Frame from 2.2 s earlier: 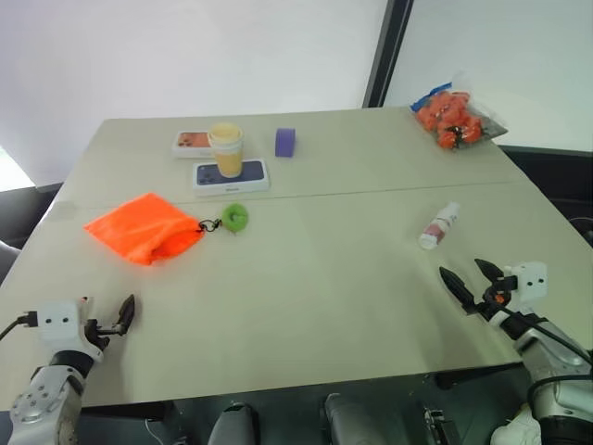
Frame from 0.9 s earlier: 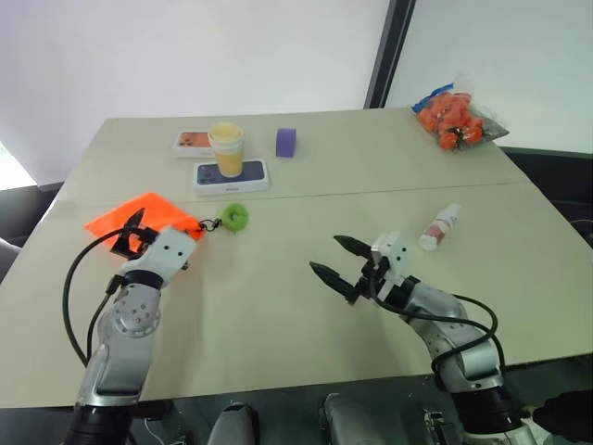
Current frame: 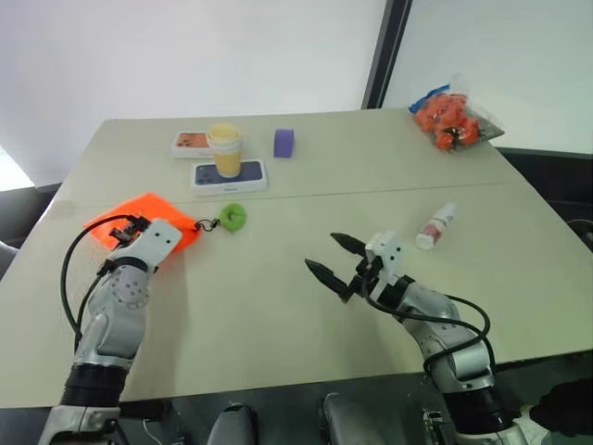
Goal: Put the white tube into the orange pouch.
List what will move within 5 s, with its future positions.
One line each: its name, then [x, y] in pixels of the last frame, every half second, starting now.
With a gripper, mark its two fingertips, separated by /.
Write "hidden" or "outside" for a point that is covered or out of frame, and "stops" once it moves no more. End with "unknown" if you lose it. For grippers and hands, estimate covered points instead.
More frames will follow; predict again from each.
orange drawstring pouch: [144, 228] [160, 229] [202, 245] [204, 251] [202, 251] [202, 251] [201, 251] [202, 251] [204, 250] [214, 253] [222, 259]
white tube with pink label: [438, 226] [438, 226] [438, 226] [438, 226] [438, 226] [436, 223] [396, 234] [312, 262] [265, 272] [258, 266] hidden
green fuzzy ring: [234, 217] [234, 217] [234, 221] [233, 222] [233, 222] [233, 222] [233, 222] [233, 222] [233, 222] [233, 225] [235, 230]
left gripper: [153, 230]/[173, 247] [187, 236]/[193, 243] [237, 254]/[241, 258] [210, 256]/[214, 260] [209, 257]/[214, 261] [217, 259]/[221, 263] [218, 259]/[221, 263] [217, 255]/[221, 258] [232, 256]/[236, 258] [258, 263]/[261, 267] [262, 277]/[266, 281]
right gripper: [305, 260]/[330, 234] [305, 255]/[332, 230] [331, 237]/[360, 217] [377, 225]/[414, 216] [404, 228]/[437, 225] [420, 232]/[445, 233] [392, 246]/[408, 243] [319, 278]/[333, 264] [276, 288]/[289, 271] [259, 276]/[270, 260] [246, 271]/[257, 253]

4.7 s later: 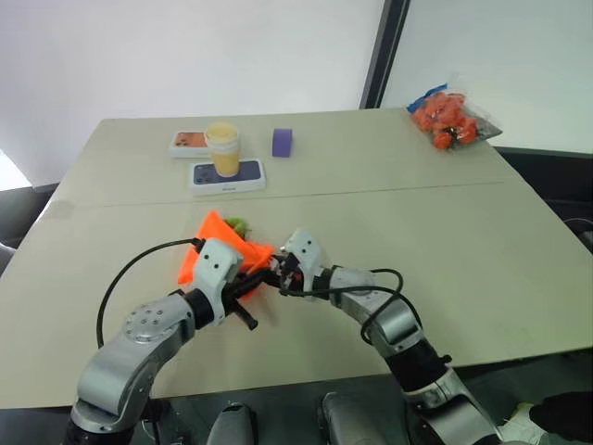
orange drawstring pouch: [221, 256] [222, 261] [221, 265] [212, 284] [216, 280] [222, 273] [230, 268] [236, 268] stops
green fuzzy ring: [233, 228] [237, 231] [241, 234] [248, 247] [256, 242] [295, 219] [326, 195] [316, 190] [300, 187] [300, 186] [320, 191]
left gripper: [265, 269]/[269, 273] [260, 283]/[264, 286] [233, 299]/[236, 301] [208, 322]/[212, 327] [211, 295]/[221, 309] [231, 275]/[242, 287] [241, 254]/[255, 267] [237, 235]/[258, 254] [273, 233]/[289, 255] [287, 234]/[301, 257] [284, 236]/[298, 258]
right gripper: [252, 273]/[261, 257] [243, 270]/[254, 250] [279, 306]/[294, 268] [271, 256]/[292, 233] [251, 248]/[263, 236] [300, 224]/[306, 217] [338, 200]/[341, 197] [329, 196]/[332, 192] [314, 192]/[317, 188] [313, 191]/[317, 187] [331, 197]/[334, 193]

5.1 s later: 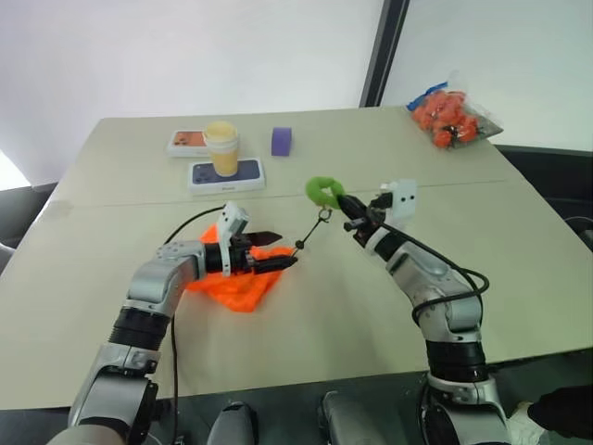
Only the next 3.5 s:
orange drawstring pouch: [237, 269] [238, 269] [238, 270] [240, 271] [240, 272] [219, 280] [214, 279] [212, 277]
green fuzzy ring: [325, 192] [323, 194] [321, 195] [318, 194] [318, 194] [343, 190] [341, 197] [338, 226]
left gripper: [283, 236]/[297, 259] [289, 239]/[302, 255] [296, 243]/[306, 250] [304, 244]/[312, 253] [304, 247]/[309, 252] [279, 275]/[283, 284] [271, 272]/[279, 293] [196, 222]/[221, 237]
right gripper: [336, 198]/[339, 195] [335, 199]/[338, 196] [333, 200]/[335, 197] [329, 199]/[332, 196] [329, 199]/[332, 196] [353, 193]/[357, 188] [349, 198]/[353, 194] [341, 228]/[364, 217]

